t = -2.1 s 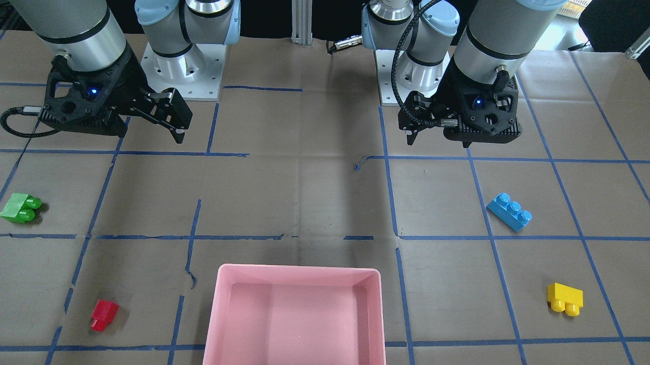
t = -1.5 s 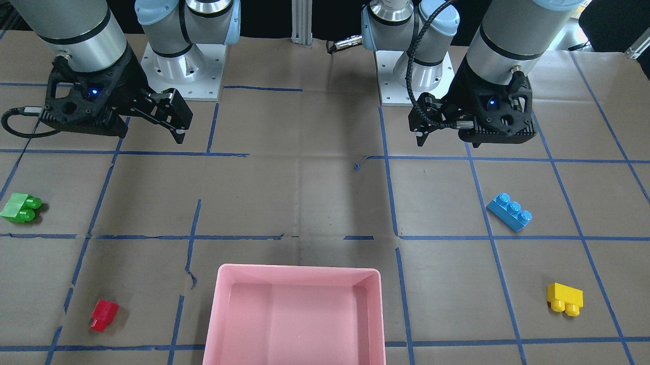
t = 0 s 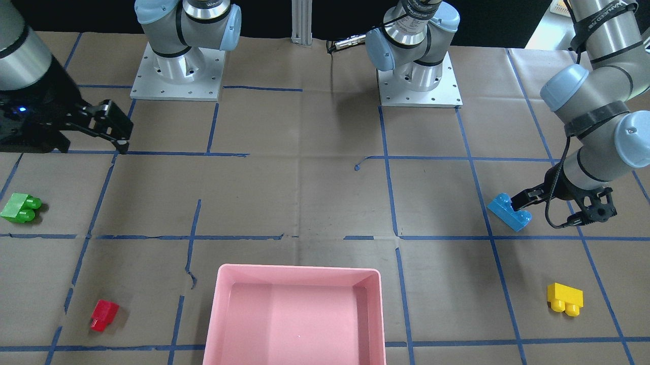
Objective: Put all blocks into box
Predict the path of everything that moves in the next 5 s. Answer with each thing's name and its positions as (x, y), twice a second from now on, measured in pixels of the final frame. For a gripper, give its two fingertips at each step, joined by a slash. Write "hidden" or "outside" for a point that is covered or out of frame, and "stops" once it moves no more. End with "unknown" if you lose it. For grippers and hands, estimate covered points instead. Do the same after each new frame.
blue block: (510, 212) (510, 212) (510, 212) (509, 229) (445, 273) (385, 312) (362, 323) (342, 332) stops
robot's left gripper: (541, 200)/(513, 208) (527, 208)/(502, 216) (515, 212)/(501, 216) (512, 225)/(499, 227) (466, 268)/(450, 266) (384, 305)/(367, 298) (349, 321)/(333, 313) (420, 309)/(373, 292) (541, 286)/(493, 281) (584, 277)/(542, 259) (599, 289)/(563, 259)
robot's right gripper: (125, 151)/(70, 149) (14, 152)/outside outside outside (28, 212)/outside (36, 208)/outside (35, 209)/(6, 205) (22, 211)/outside outside outside (139, 279)/(105, 276)

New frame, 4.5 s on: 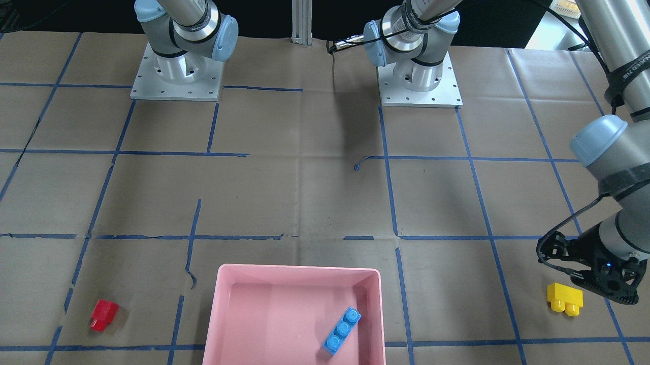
green block: hidden hidden (196, 298) (217, 305) (239, 311) (261, 318) stops
yellow block: (565, 299) (565, 299) (565, 299) (565, 299) (565, 299) (565, 299) (563, 296) (560, 293) (555, 290) (523, 296) (460, 305)
robot's left gripper: (582, 277)/(539, 261) (599, 287)/(562, 258) (595, 301)/(568, 265) (583, 313)/(564, 274) (574, 316)/(559, 278) (571, 315)/(556, 278) (566, 315)/(552, 279) (565, 311)/(554, 286) (561, 305)/(548, 280) (533, 312)/(519, 284) (466, 321)/(454, 290)
robot's right gripper: outside (128, 276)/(93, 273) (222, 294)/(190, 291) (281, 310)/(253, 307) (288, 314)/(253, 310) (265, 297)/(218, 292) (169, 297)/(119, 295) (115, 314)/(69, 312) (120, 327)/(80, 320) (113, 324)/(90, 320) (95, 327)/(80, 325)

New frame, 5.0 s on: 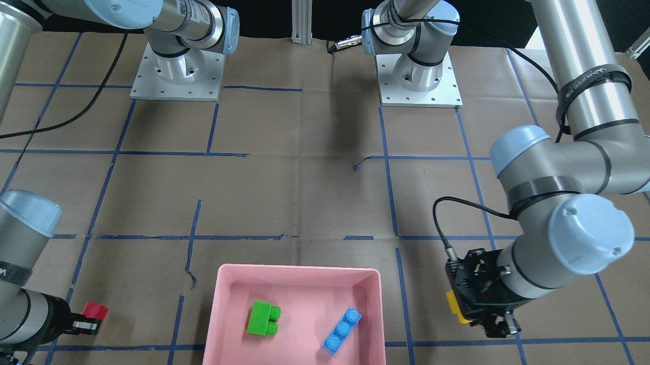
yellow block: (462, 305) (413, 303) (364, 301) (315, 299) (310, 297) stops
red block: (92, 317) (96, 309) (100, 301) (103, 293) (196, 303) (260, 318) (291, 335) (308, 345) stops
robot's left gripper: (470, 321)/(458, 290) (379, 316)/(374, 285) (351, 319)/(347, 285) (367, 312)/(354, 266) (418, 266)/(386, 225) (445, 223)/(399, 191) (465, 164)/(417, 144) (470, 150)/(421, 144) (468, 147)/(420, 143) stops
robot's right gripper: (97, 327)/(81, 325) (66, 322)/(48, 319) (66, 304)/(47, 301) (110, 304)/(90, 301) (204, 307)/(186, 303) (272, 323)/(256, 319) (287, 326)/(253, 317) (268, 325)/(221, 313) (206, 295)/(155, 287) (180, 220)/(127, 214) (182, 164)/(130, 157)

